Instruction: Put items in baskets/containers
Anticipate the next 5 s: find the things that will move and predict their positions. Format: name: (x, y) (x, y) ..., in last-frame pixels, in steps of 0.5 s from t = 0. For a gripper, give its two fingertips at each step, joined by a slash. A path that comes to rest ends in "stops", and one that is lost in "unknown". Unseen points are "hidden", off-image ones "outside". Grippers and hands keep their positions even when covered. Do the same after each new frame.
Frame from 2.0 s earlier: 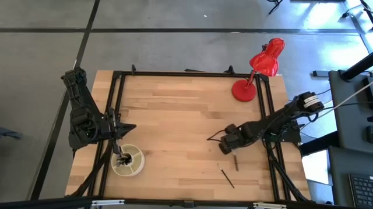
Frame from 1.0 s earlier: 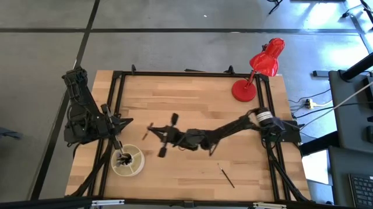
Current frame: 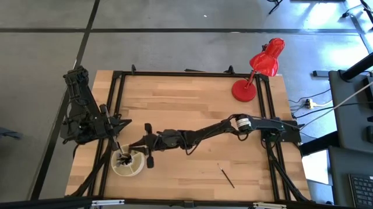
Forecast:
thin black brush: (226, 176) (226, 176) (226, 176) (226, 178) (223, 184) (220, 178) (208, 171) stops
robot's right gripper: (128, 148)/(128, 146) (131, 145)/(131, 143) (188, 150)/(190, 146) (213, 162)/(215, 158) (218, 171)/(220, 167) (214, 160)/(214, 160) (204, 155)/(207, 151) (209, 164)/(212, 159) (206, 157)/(209, 153) (207, 159)/(210, 157) (203, 157)/(207, 155)

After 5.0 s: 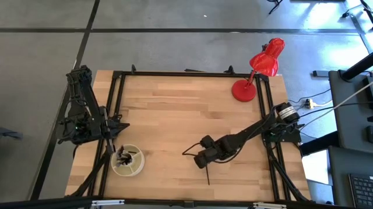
thin black brush: (207, 171) (195, 164) (184, 157) (161, 146) (136, 140) (128, 146) (127, 150) stops
robot's left gripper: (130, 125)/(130, 125) (130, 125)/(130, 125) (130, 125)/(130, 125) (130, 126)/(130, 126) (130, 126)/(130, 126) (130, 126)/(130, 126) (130, 125)/(130, 125) (130, 125)/(130, 126) (135, 135)/(135, 135) (150, 131)/(150, 131) (165, 132)/(165, 132)
robot's right gripper: (203, 157)/(207, 155) (203, 162)/(206, 159) (196, 155)/(196, 155) (159, 134)/(159, 134) (134, 131)/(134, 131) (125, 141)/(125, 141) (125, 149)/(125, 146) (125, 145)/(124, 141) (144, 141)/(144, 140) (159, 141)/(159, 141) (180, 137)/(180, 137)

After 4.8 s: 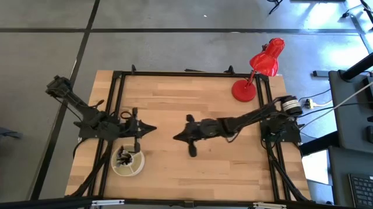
robot's left gripper: (156, 128)/(156, 128) (172, 127)/(172, 127) (160, 111)/(160, 111) (154, 109)/(154, 109) (150, 105)/(150, 106) (149, 102)/(150, 102) (150, 107)/(150, 107) (146, 108)/(146, 108) (148, 110)/(148, 110) (147, 109)/(147, 109) (147, 113)/(147, 113)
robot's right gripper: (172, 138)/(172, 138) (191, 130)/(191, 130) (206, 119)/(206, 119) (218, 119)/(218, 118) (229, 119)/(229, 119) (230, 122)/(230, 121) (231, 121)/(231, 121) (230, 124)/(230, 123) (231, 123)/(230, 123) (234, 128)/(234, 127) (236, 122)/(236, 121)

